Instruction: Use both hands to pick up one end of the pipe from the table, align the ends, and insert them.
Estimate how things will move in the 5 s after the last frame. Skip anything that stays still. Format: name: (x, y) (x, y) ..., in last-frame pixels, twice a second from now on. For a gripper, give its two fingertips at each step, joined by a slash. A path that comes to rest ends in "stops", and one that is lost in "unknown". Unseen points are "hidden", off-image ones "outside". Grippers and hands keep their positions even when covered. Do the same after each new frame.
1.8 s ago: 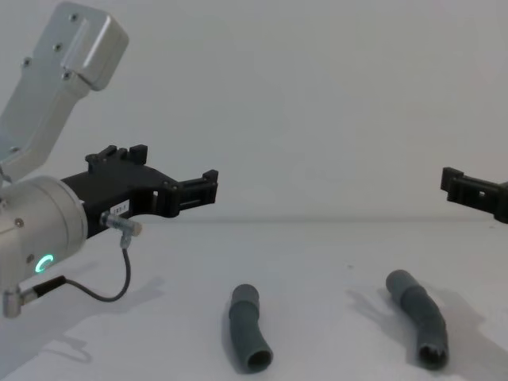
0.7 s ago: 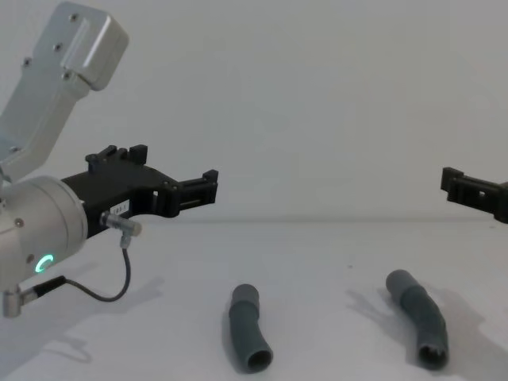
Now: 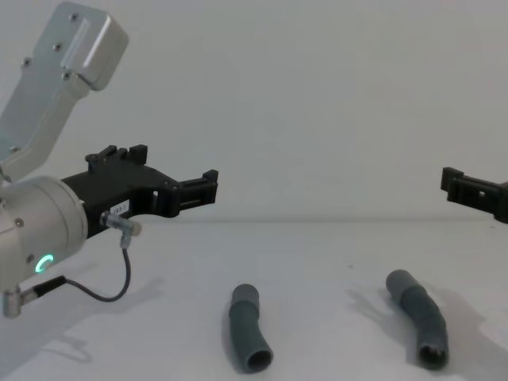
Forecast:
robot's left gripper: (144, 151)/(210, 177) (144, 151)/(210, 177) (144, 151)/(211, 177) (146, 165)/(213, 186) (156, 195)/(225, 209) (185, 226)/(256, 237) (198, 253)/(272, 267) (191, 278)/(265, 295) (200, 293)/(274, 313) (208, 305)/(282, 326) (216, 310)/(279, 329)

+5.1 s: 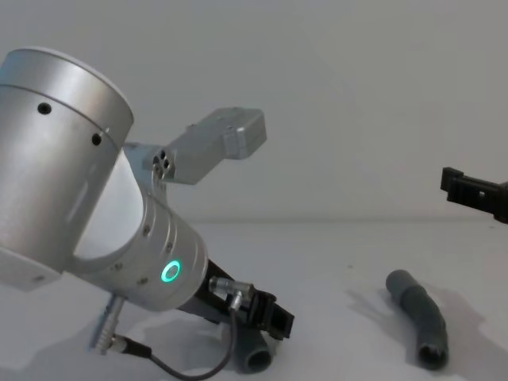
gray corrugated pipe with white connector: (247, 326) (245, 330) (244, 332) (243, 330) (237, 311) (233, 263) (233, 213) (228, 173) (221, 150) (215, 141) (208, 138)
robot's left gripper: (220, 312)/(276, 328) (235, 316)/(260, 323) (235, 317)/(260, 324) (235, 317)/(259, 324) (230, 298)/(252, 308) (232, 249)/(250, 262) (231, 197)/(245, 214) (231, 157)/(240, 177) (231, 134)/(235, 158) (230, 125)/(229, 150) (224, 124)/(220, 150)

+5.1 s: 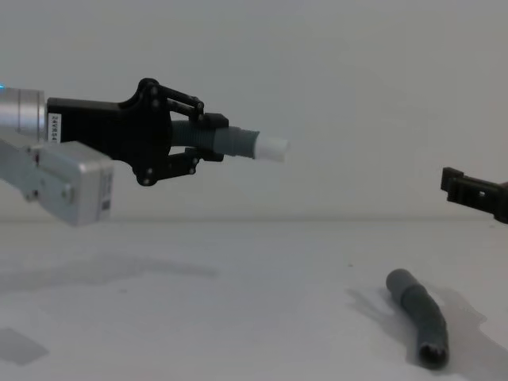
gray corrugated pipe with white connector: (207, 138) (202, 145) (197, 149) (191, 150) stops
robot's left gripper: (223, 126)/(218, 152) (217, 134)/(213, 159) (212, 139)/(208, 164) (206, 138)/(203, 163) stops
robot's right gripper: (443, 174)/outside (443, 174)/outside (443, 174)/outside (443, 174)/outside (431, 198)/(499, 184) (402, 252)/(464, 233) (374, 289)/(433, 265) (380, 297)/(438, 266) (375, 306)/(433, 275) (371, 313)/(429, 285) (381, 310)/(418, 294)

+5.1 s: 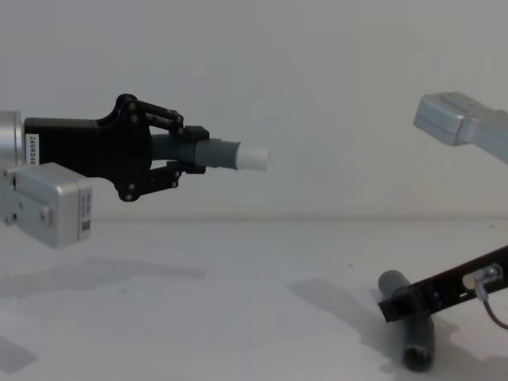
gray corrugated pipe with gray socket: (412, 318) (419, 322) (419, 303) (408, 259) (393, 208) (375, 161) (357, 123) (355, 115) (362, 124) (369, 133) (369, 142)
robot's right gripper: (383, 310)/(416, 295) (394, 305)/(408, 300) (392, 292)/(404, 286) (380, 245)/(390, 235) (363, 197)/(370, 185) (345, 154)/(348, 138) (328, 119)/(327, 100) (330, 115)/(325, 96) (340, 134)/(335, 117) (343, 135)/(341, 119) (343, 132)/(343, 118)

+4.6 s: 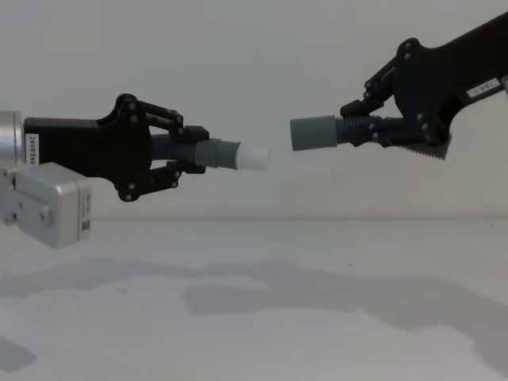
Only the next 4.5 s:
gray corrugated pipe with gray socket: (370, 135) (368, 143) (362, 149) (350, 153) (351, 164) (347, 168) (344, 172) (339, 172) (336, 171) (335, 170)
robot's right gripper: (343, 134)/(341, 118) (343, 135)/(343, 121) (332, 146)/(334, 133) (319, 145)/(323, 133) (324, 158)/(328, 147) (324, 159)/(328, 148) (314, 165)/(318, 154) (306, 164)/(310, 153) (302, 163)/(306, 152) (301, 163)/(305, 152)

